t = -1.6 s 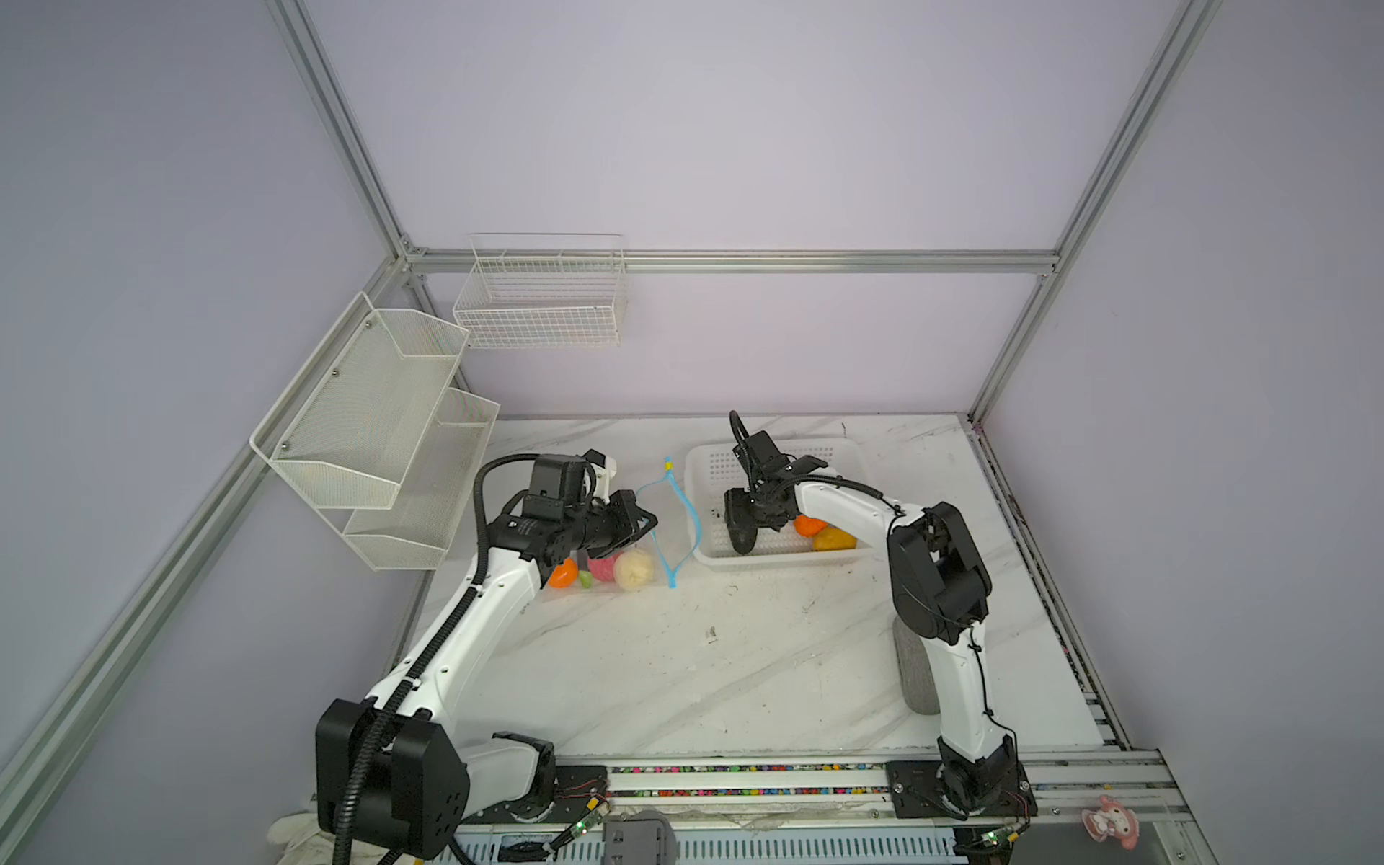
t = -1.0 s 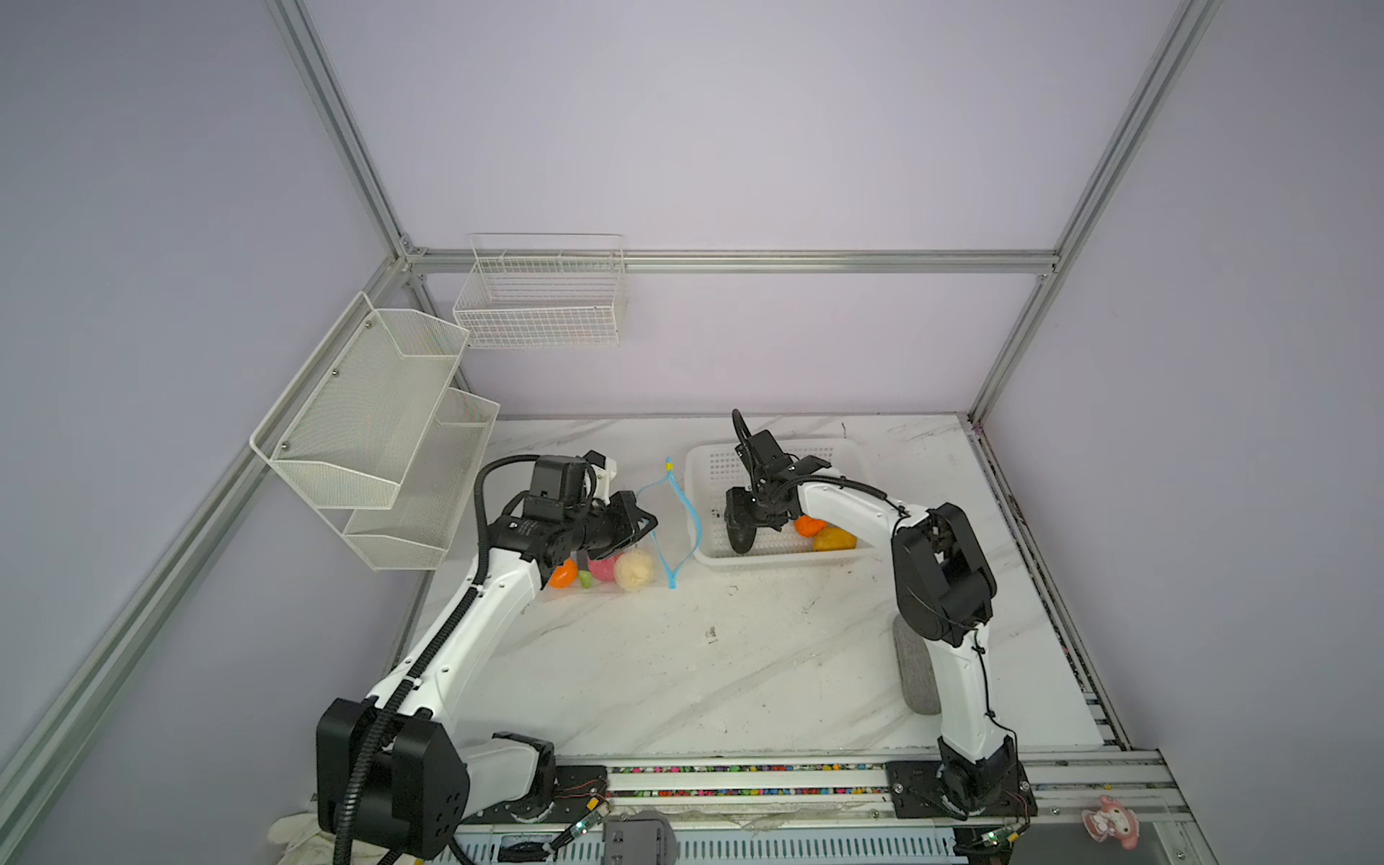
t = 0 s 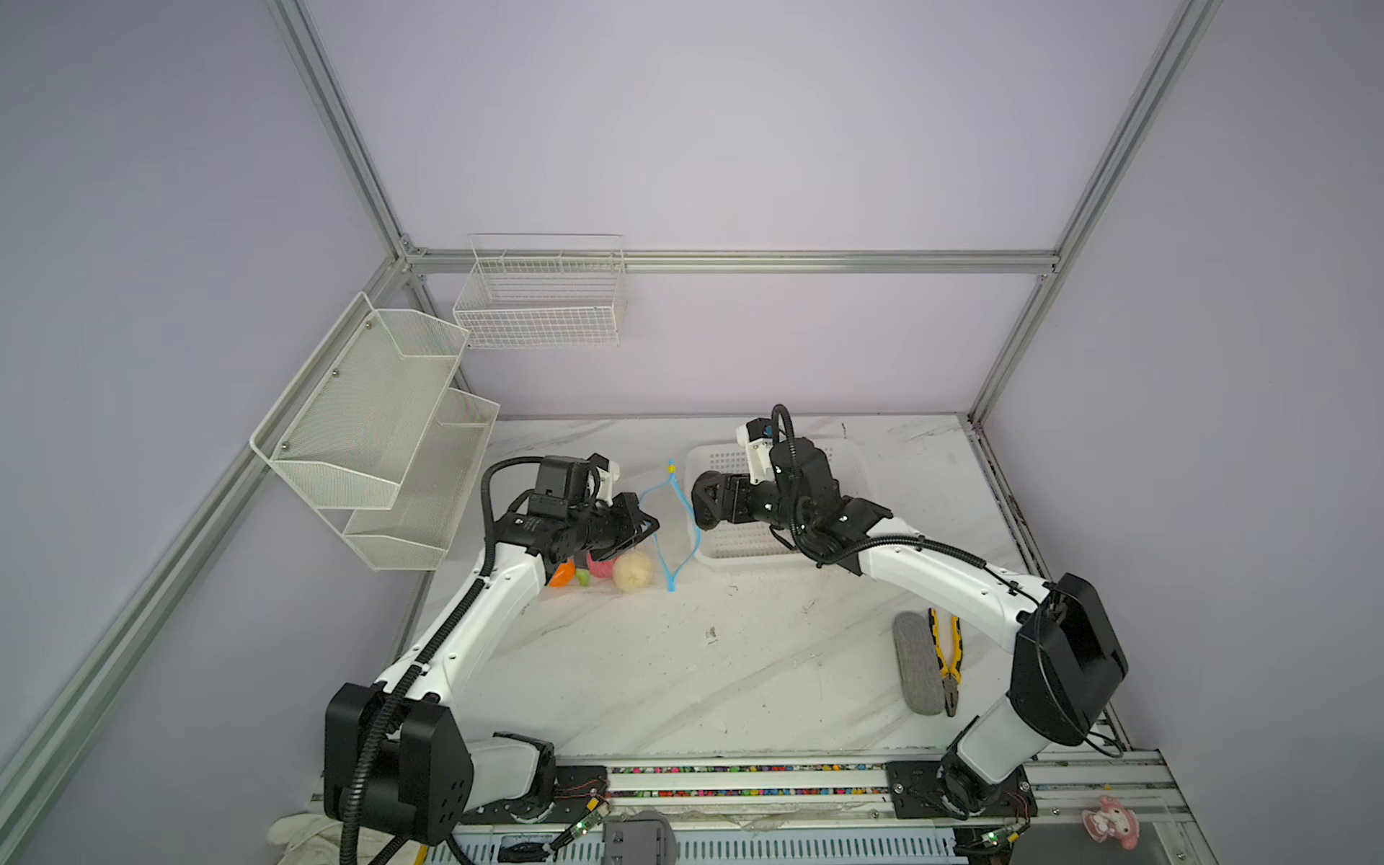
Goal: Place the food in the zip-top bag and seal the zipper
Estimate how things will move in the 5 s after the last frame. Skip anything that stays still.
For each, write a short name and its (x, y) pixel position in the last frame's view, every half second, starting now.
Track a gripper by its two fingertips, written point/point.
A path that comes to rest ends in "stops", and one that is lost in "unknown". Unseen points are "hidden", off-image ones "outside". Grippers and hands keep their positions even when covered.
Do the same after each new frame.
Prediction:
long dark eggplant: (707, 500) (690, 517) (674, 533) (672, 541) (663, 549) (649, 556) stops
robot's right gripper: (698, 488)/(721, 486) (671, 507)/(693, 504) (663, 523)/(686, 519) (660, 532)/(683, 527) (659, 534)/(684, 528) (657, 533)/(684, 527) (700, 507)/(732, 504) (786, 499)/(821, 499) (791, 516)/(829, 514) (787, 518)/(821, 515) (783, 517)/(813, 516)

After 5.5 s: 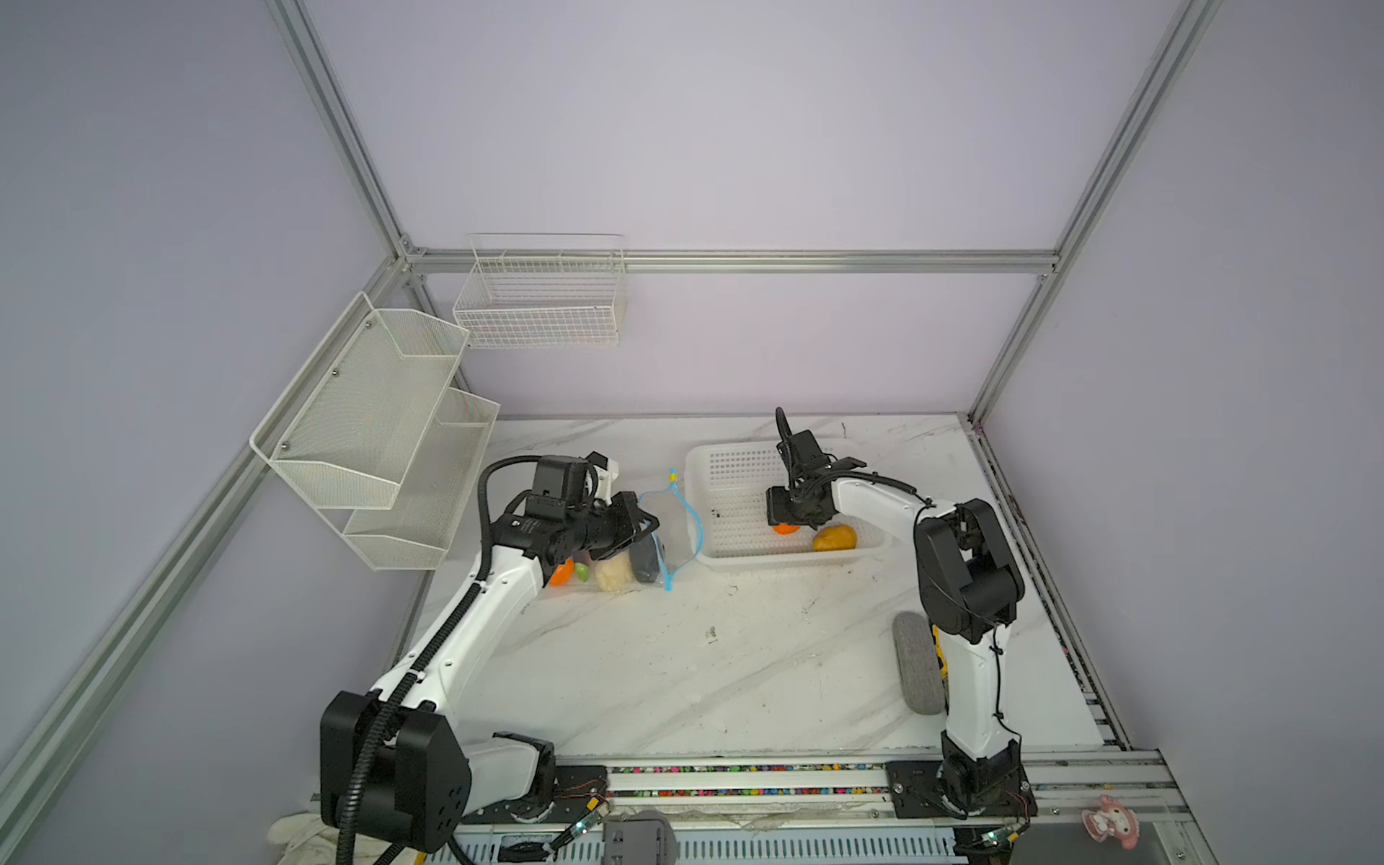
round orange fruit: (785, 519) (778, 511) (769, 496) (724, 519) (690, 537) (680, 542) (679, 545) (676, 548) (667, 554) stops
robot's right gripper: (771, 514)/(798, 514) (764, 507)/(790, 507) (755, 490)/(777, 488) (692, 517)/(710, 509) (670, 534)/(688, 526) (660, 537)/(679, 529) (659, 541)/(680, 532) (658, 542)/(681, 532) (658, 541)/(682, 530) (711, 499)/(742, 494) (810, 477)/(844, 482)

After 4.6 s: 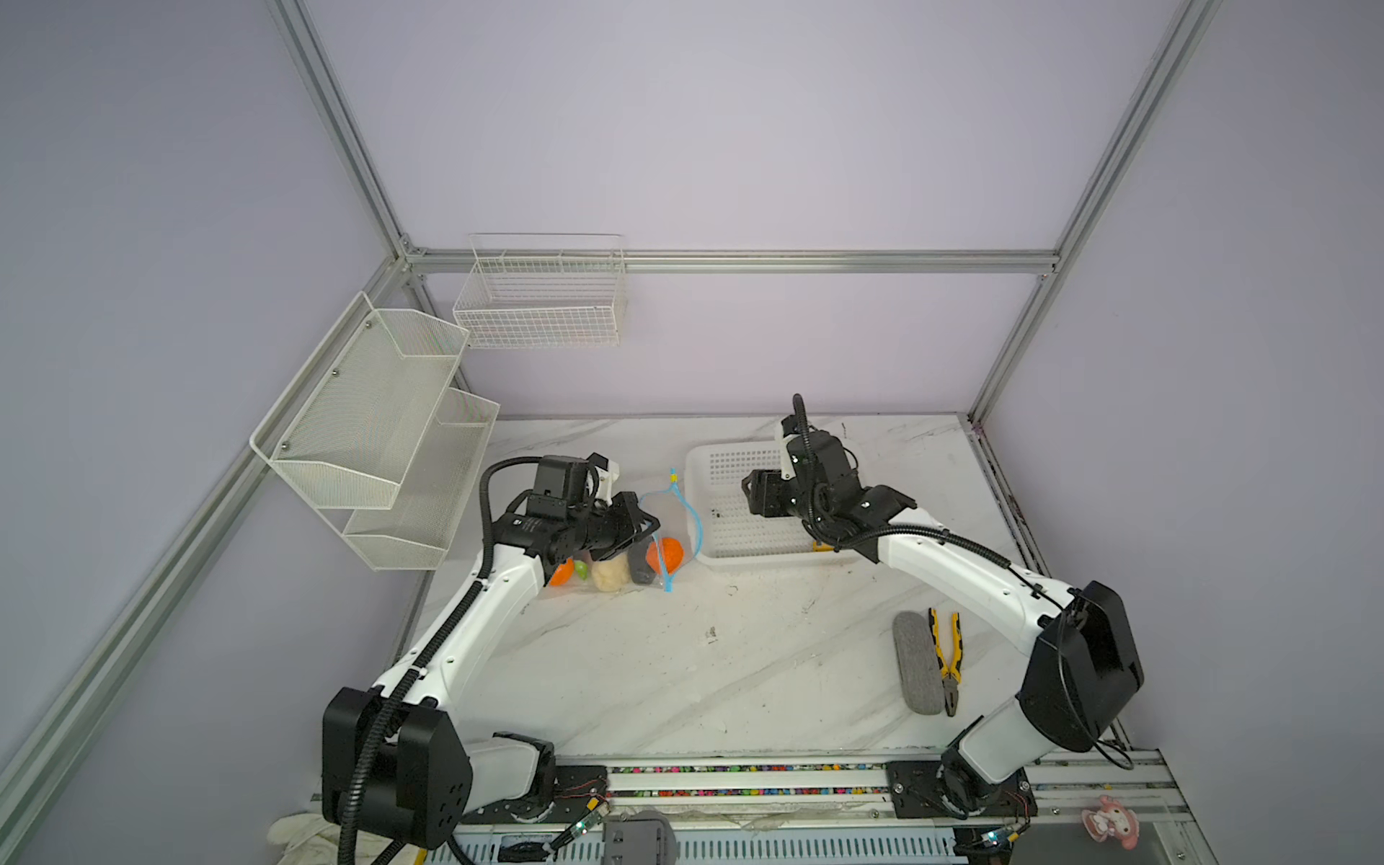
small dark avocado: hidden (824, 495) (824, 495) (824, 495) (824, 495) (820, 493) (806, 493) (768, 498) (717, 515) (688, 521) (673, 516)
robot's right gripper: (746, 482)/(779, 481) (813, 479)/(848, 484) (808, 488)/(841, 492) (809, 487)/(837, 490) (810, 492)/(836, 495) (807, 491)/(831, 494) (794, 489)/(817, 490) (761, 499)/(779, 498) (712, 522)/(727, 515) (685, 529)/(698, 520) (666, 525)/(679, 515)

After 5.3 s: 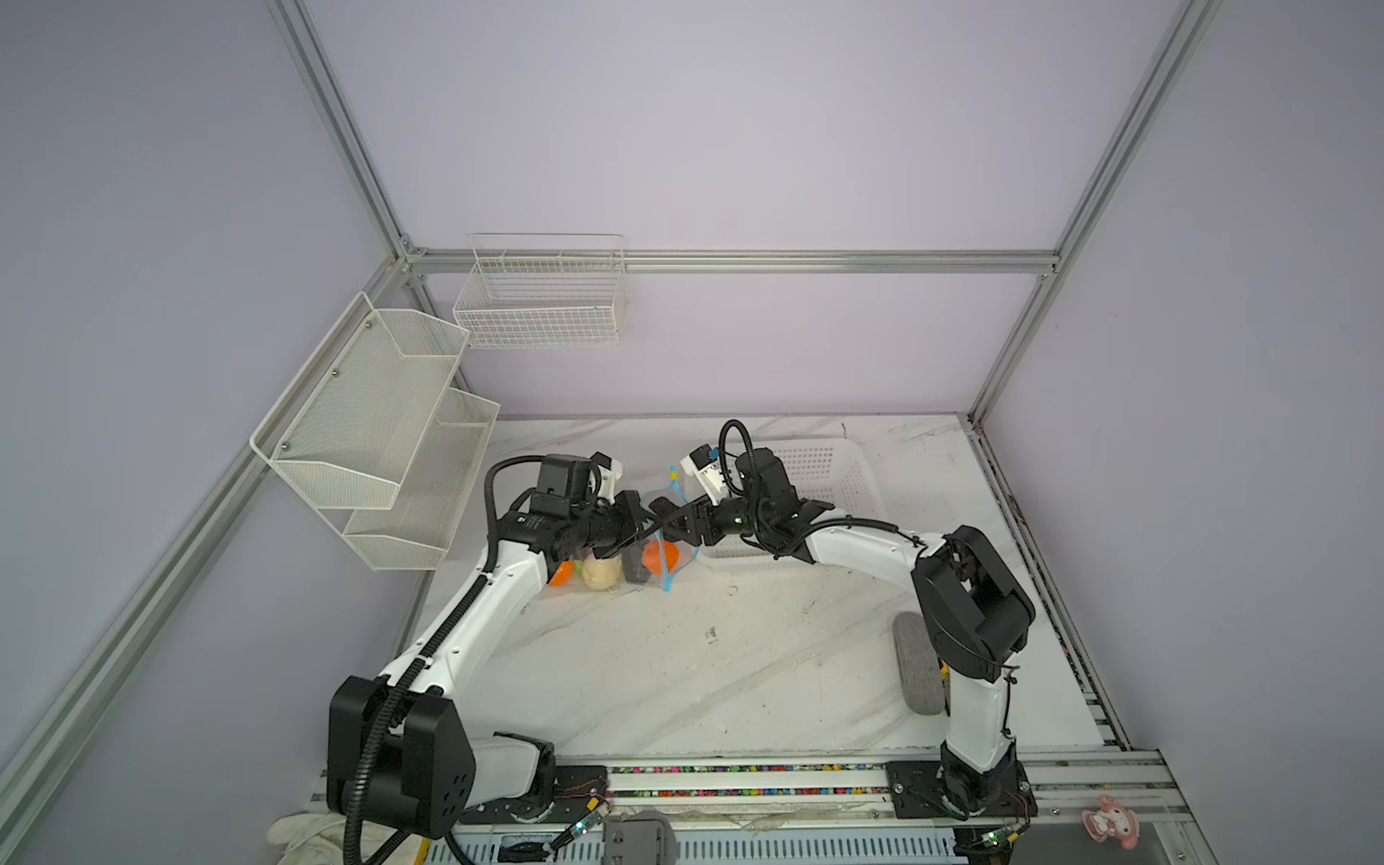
small dark avocado: (666, 515) (661, 514) (655, 513) (649, 517) (644, 521) (638, 526) stops
robot's right gripper: (660, 526)/(673, 517) (649, 523)/(662, 515) (643, 519)/(657, 512) (637, 518)/(654, 509) (635, 518)/(655, 507) (668, 522)/(693, 516) (739, 526)/(773, 523) (813, 506)/(852, 509) (820, 524)/(860, 526) (818, 541)/(858, 542) (809, 538)/(848, 539)

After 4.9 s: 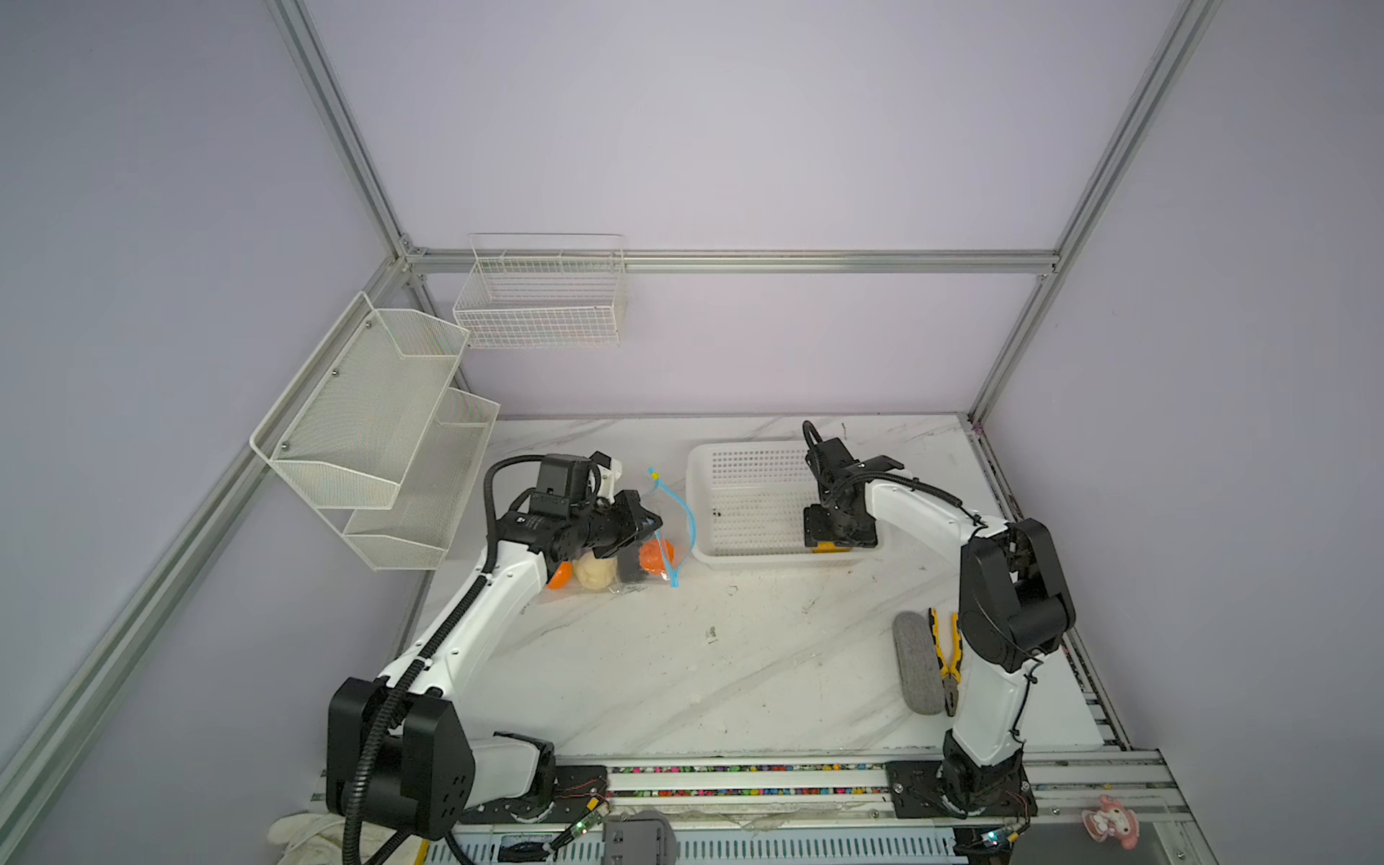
yellow mango: (828, 538) (805, 534) (804, 534) (803, 534) (804, 532) (805, 532) (802, 530) (798, 523) (760, 516) (721, 508) (694, 506)
robot's right gripper: (812, 541)/(851, 541) (790, 528)/(827, 530) (780, 519)/(823, 522) (790, 520)/(837, 525) (789, 529)/(825, 535) (788, 529)/(822, 535) (789, 529)/(820, 534) (785, 521)/(814, 527) (768, 498)/(794, 504) (722, 500)/(746, 501) (682, 517)/(704, 514)

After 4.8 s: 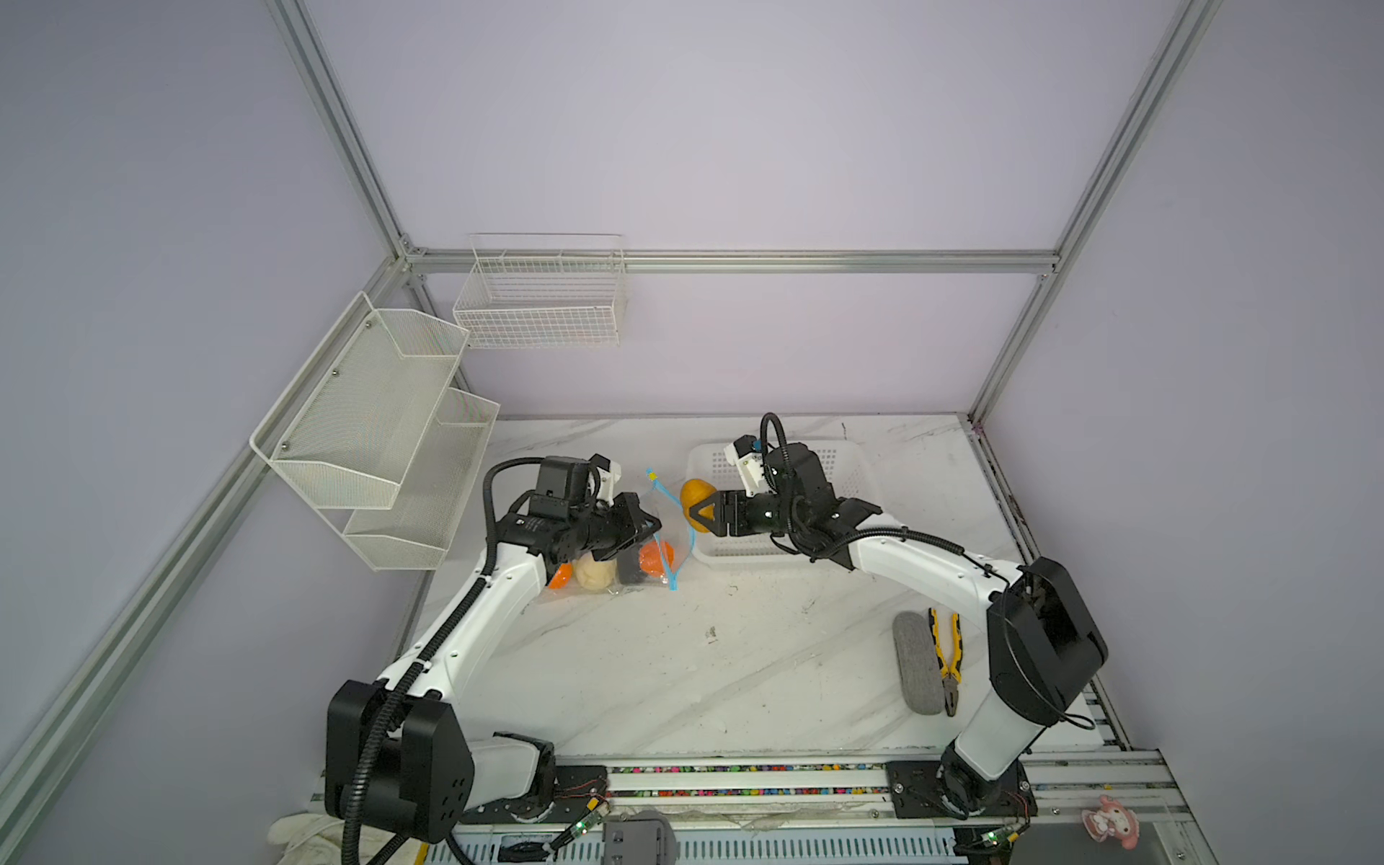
yellow mango: (699, 504) (686, 509) (674, 514) (665, 521) (664, 526) (658, 528) (643, 535) (625, 548) (614, 556) stops
robot's right gripper: (692, 511)/(714, 509) (670, 522)/(692, 519) (662, 532)/(684, 528) (655, 531)/(678, 527) (657, 537)/(680, 532) (648, 537)/(672, 532) (641, 547)/(666, 542) (636, 549)/(662, 543) (642, 550)/(670, 544) (701, 536)/(735, 529) (756, 583)/(791, 577)

